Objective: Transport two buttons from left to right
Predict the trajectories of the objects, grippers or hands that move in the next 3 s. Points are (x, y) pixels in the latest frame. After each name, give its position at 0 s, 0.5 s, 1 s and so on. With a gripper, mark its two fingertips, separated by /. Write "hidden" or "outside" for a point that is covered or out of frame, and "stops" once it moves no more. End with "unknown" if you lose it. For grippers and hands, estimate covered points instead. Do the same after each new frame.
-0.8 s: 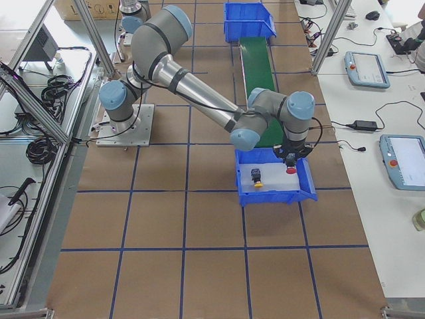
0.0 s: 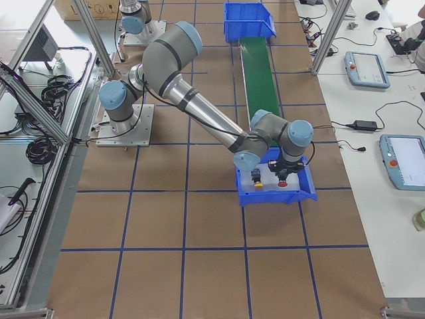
robot's right gripper: (278, 174)/(287, 175) (276, 174)/(287, 174) (272, 152)/(289, 157) (258, 87)/(273, 94) (235, 53)/(242, 61) (231, 45)/(233, 55) (232, 44)/(234, 55)

